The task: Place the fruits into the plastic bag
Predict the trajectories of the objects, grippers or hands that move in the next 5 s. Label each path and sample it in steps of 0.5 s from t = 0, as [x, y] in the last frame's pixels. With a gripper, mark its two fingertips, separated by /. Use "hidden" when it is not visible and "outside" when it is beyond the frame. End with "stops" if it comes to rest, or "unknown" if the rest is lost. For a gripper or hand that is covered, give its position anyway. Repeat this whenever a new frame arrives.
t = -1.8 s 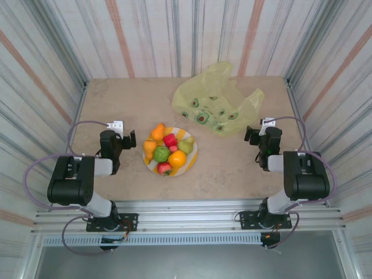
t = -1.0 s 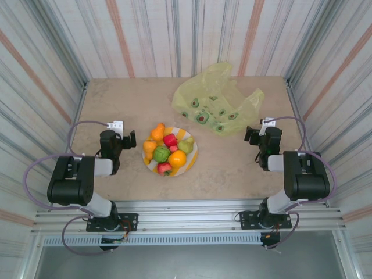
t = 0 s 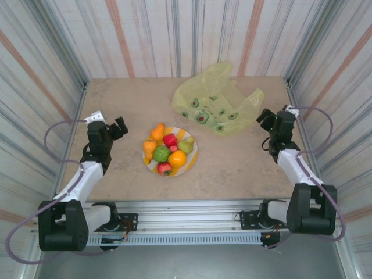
yellow-green plastic bag: [216, 102] [225, 102] [233, 102] [244, 93] [236, 101] [230, 112] [227, 115] [226, 110] [231, 86] [226, 96] [221, 106]
robot's left gripper: [103, 127]/[121, 118] [121, 127]/[138, 120] [124, 126]/[141, 119] [149, 109]/[167, 106] [186, 90]/[203, 91] [209, 78]/[226, 78] [218, 85]/[233, 85] [229, 84]/[229, 84] [213, 53]/[214, 53] [211, 78]/[211, 78] [205, 89]/[205, 89]
robot's right gripper: [264, 111]/[281, 122] [245, 100]/[261, 109] [270, 92]/[270, 92] [261, 76]/[261, 76] [255, 84]/[255, 84] [251, 87]/[251, 87] [244, 89]/[244, 89] [242, 86]/[242, 86] [264, 87]/[264, 87] [260, 110]/[279, 115] [240, 84]/[263, 79]

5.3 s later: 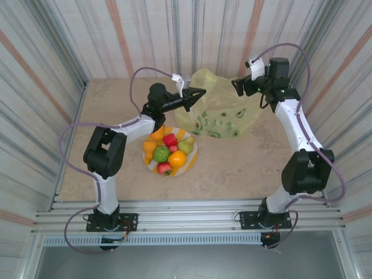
yellow-green plastic bag: [220, 108] [223, 110] [222, 110] [221, 99] [220, 101] [219, 116] [217, 118] stops
robot's left gripper: [205, 91]/[205, 91] [205, 93]/[205, 93] [205, 94]/[205, 94] [198, 88]/[198, 89] [186, 99]/[186, 99] [174, 107]/[182, 108] [154, 124]/[170, 124] [132, 146]/[149, 142] [138, 147]/[155, 143] stops
robot's right gripper: [233, 82]/[251, 73] [228, 87]/[239, 74] [224, 89]/[228, 84] [231, 78]/[231, 78] [228, 85]/[228, 85] [225, 101]/[225, 101] [223, 101]/[223, 101] [220, 100]/[220, 100] stops

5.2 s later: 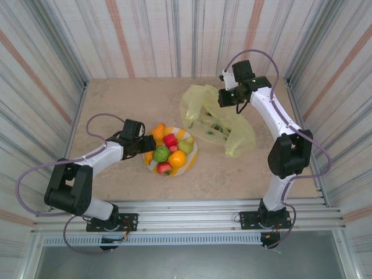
yellow-green plastic bag: [217, 119] [217, 120] [217, 120] [217, 120] [218, 119] [219, 119] [218, 116] [218, 114] [221, 116] [225, 119] [229, 122]
orange pear: [149, 151] [149, 151] [146, 148] [168, 140] [197, 123] [210, 115] hidden [228, 126] stops
robot's left gripper: [140, 147]/[155, 143] [141, 148]/[155, 145] [139, 145]/[151, 142] [162, 137]/[175, 140] [205, 125]/[216, 132] [203, 108]/[215, 108] [208, 114]/[218, 109] [209, 116]/[225, 112] [204, 110]/[219, 111] [185, 134]/[198, 138] [166, 141]/[183, 148]

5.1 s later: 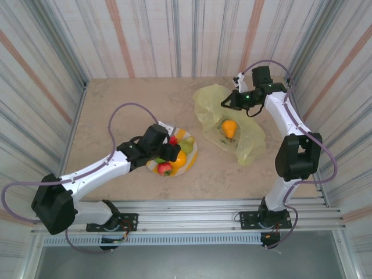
green custard apple: [161, 154] [161, 154] [161, 154] [159, 153] [154, 151] [191, 143] [218, 131] [216, 121] stops
robot's left gripper: [162, 142]/[179, 148] [149, 149]/[167, 151] [151, 152]/[169, 153] [153, 152]/[169, 153] [148, 151]/[162, 151] [182, 139]/[195, 145] [219, 127]/[231, 134] [212, 114]/[225, 115] [212, 110]/[226, 110] [212, 116]/[227, 118] [205, 129]/[218, 134]

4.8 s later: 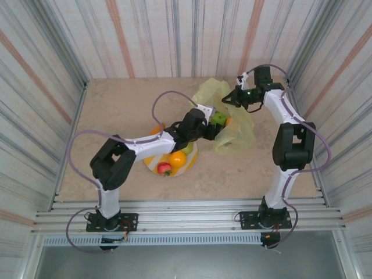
yellow-green plastic bag: [224, 117] [224, 118] [224, 118] [225, 117] [227, 115] [224, 116] [218, 119] stops
orange pear: [228, 124] [228, 124] [228, 124] [225, 129] [222, 137] [216, 142] [212, 142] stops
green custard apple: [219, 120] [219, 120] [219, 120] [218, 122] [218, 125] [218, 128] stops
robot's left gripper: [210, 124]/[224, 128] [185, 125]/[198, 128] [185, 115]/[196, 115] [200, 116]/[201, 116] [209, 107]/[209, 107] [202, 120]/[202, 120] [186, 122]/[193, 122] [162, 143]/[178, 147] [152, 165]/[170, 171] [155, 167]/[173, 173] [157, 167]/[173, 172]
robot's right gripper: [222, 101]/[222, 101] [222, 101]/[222, 101] [223, 101]/[223, 101] [224, 101]/[224, 101] [240, 98]/[240, 98] [244, 96]/[244, 96] [231, 100]/[231, 100] stops

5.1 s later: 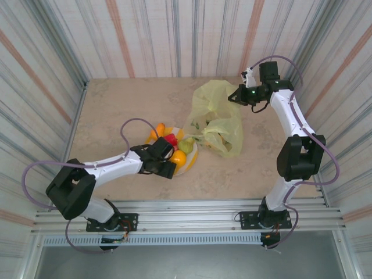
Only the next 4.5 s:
red pomegranate: hidden hidden hidden [185, 138] [205, 123] hidden hidden hidden hidden [209, 130]
robot's left gripper: [157, 167]/[173, 172] [157, 167]/[171, 171] [151, 161]/[164, 165] [183, 131]/[195, 136] [204, 119]/[216, 124] [211, 123]/[222, 128] [211, 126]/[223, 130] [207, 124]/[221, 130] [198, 127]/[213, 133] [183, 135]/[197, 142]

